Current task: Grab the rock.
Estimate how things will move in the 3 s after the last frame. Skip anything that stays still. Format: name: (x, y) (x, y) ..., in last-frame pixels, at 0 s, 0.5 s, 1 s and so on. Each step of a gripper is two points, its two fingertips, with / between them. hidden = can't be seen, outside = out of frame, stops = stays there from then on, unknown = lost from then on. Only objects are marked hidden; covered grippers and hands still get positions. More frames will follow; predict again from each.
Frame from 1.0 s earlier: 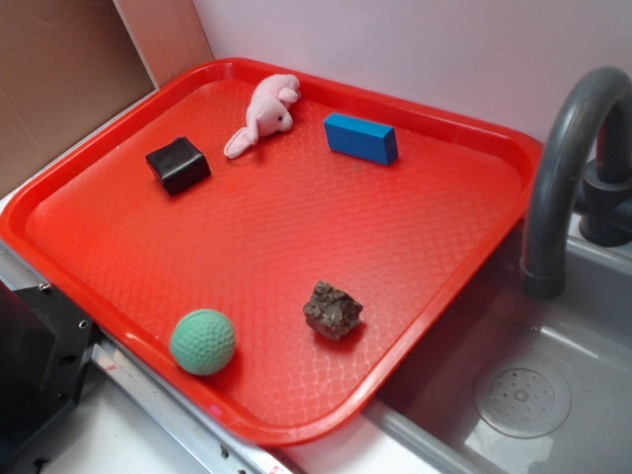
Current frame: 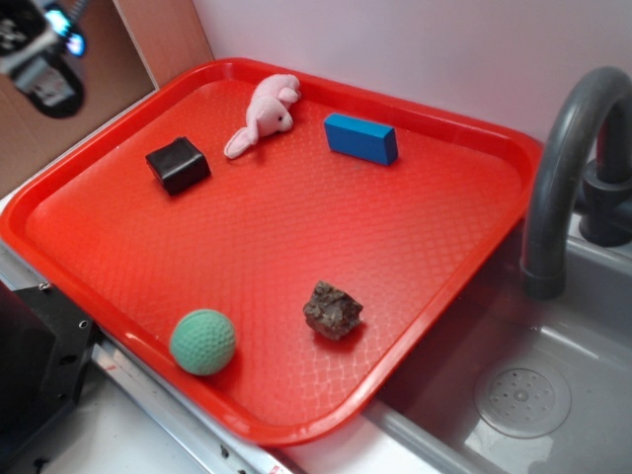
robot's right gripper: (96, 65)/(97, 101) (260, 139)/(226, 205) (310, 201)/(280, 279) (341, 249)/(314, 331) (353, 285)/(323, 364) (349, 302)/(327, 357) (299, 230)/(297, 280)

